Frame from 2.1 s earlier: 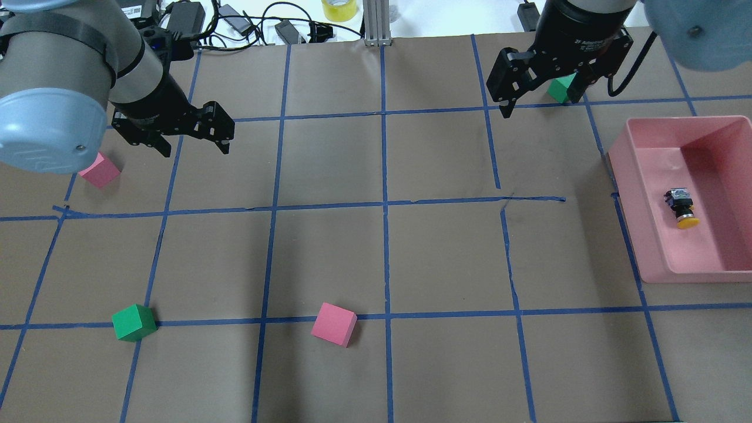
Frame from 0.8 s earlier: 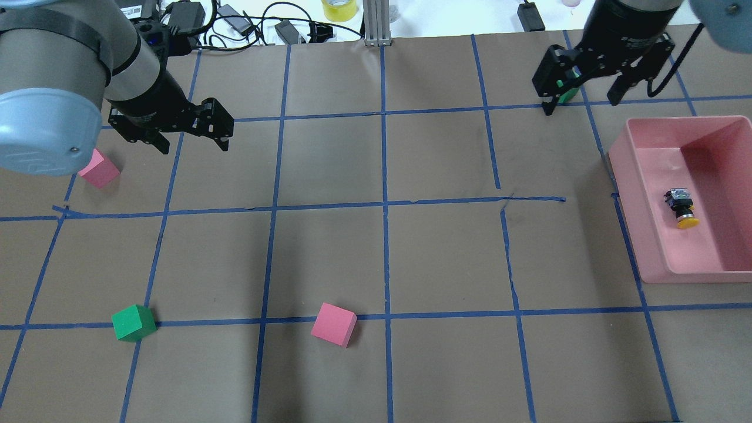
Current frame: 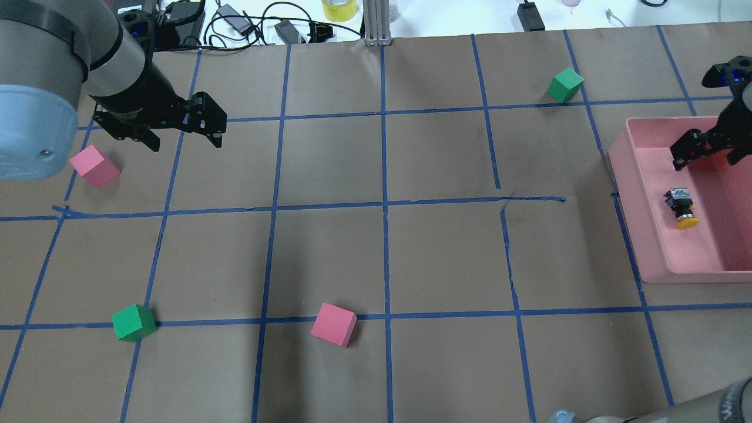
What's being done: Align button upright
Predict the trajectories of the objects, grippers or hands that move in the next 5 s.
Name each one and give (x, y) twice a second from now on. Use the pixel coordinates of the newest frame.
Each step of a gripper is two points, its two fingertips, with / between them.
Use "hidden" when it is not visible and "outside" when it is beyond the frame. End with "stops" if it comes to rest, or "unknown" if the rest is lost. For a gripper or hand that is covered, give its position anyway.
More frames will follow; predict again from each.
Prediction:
yellow-capped black push button: (681, 208) (681, 208) (681, 208) (681, 208) (681, 208) (682, 204) (671, 196) (583, 166) (488, 150) (401, 176) (371, 197)
robot's right gripper: (681, 164)/(731, 159) (676, 181)/(723, 176) (672, 183)/(718, 178) (662, 192)/(705, 188) (655, 201)/(696, 197) (666, 201)/(685, 200) (684, 173)/(704, 171) (614, 128)/(635, 124) (474, 141)/(494, 140) (380, 170)/(399, 170) (362, 191)/(379, 190)

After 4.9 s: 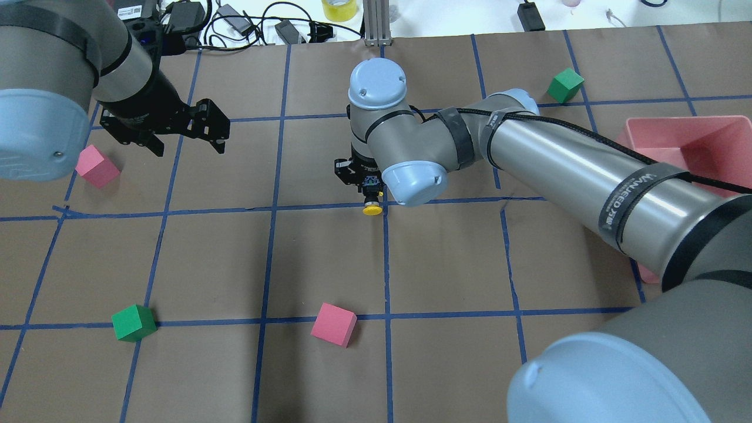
yellow-capped black push button: (371, 195) (371, 201) (375, 212) stops
robot's left gripper: (164, 152)/(220, 148) (163, 152)/(220, 149) (163, 152)/(220, 149) (164, 153)/(220, 149) (163, 148)/(220, 144) (164, 153)/(220, 149) (183, 166)/(236, 162) (242, 171)/(291, 168) (291, 196)/(336, 188) (326, 207)/(369, 200) (345, 211)/(386, 205)
robot's right gripper: (363, 187)/(381, 187) (363, 197)/(380, 195) (366, 207)/(384, 205) (358, 191)/(395, 185) (437, 152)/(488, 146) (494, 93)/(560, 84) (496, 95)/(564, 86) (495, 118)/(559, 110) (498, 113)/(562, 104) stops

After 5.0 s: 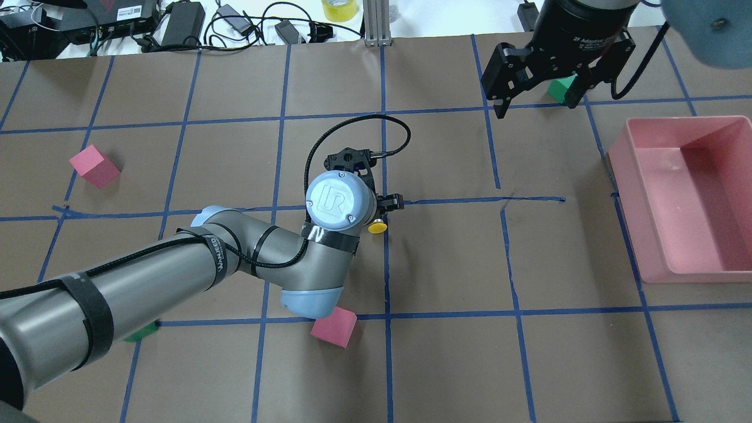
yellow-capped black push button: (376, 214) (376, 214) (376, 214) (378, 202) (378, 195) (377, 192) (383, 194) (391, 201) (394, 206) stops
robot's left gripper: (344, 211)/(386, 204) (352, 217)/(391, 211) (363, 219)/(385, 216) (374, 211)/(390, 206) (363, 193)/(373, 181) (373, 187)/(376, 173) (387, 201)/(388, 188) (394, 207)/(395, 193) (396, 212)/(397, 198) (381, 212)/(383, 175) (327, 179)/(331, 140)

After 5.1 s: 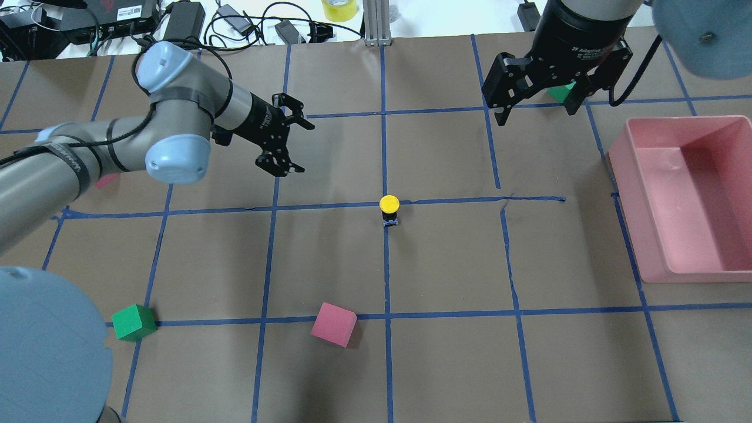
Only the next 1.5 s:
robot's left gripper: (305, 171)/(312, 132) (208, 161)/(239, 129) (167, 132)/(215, 114) (142, 117)/(198, 108)

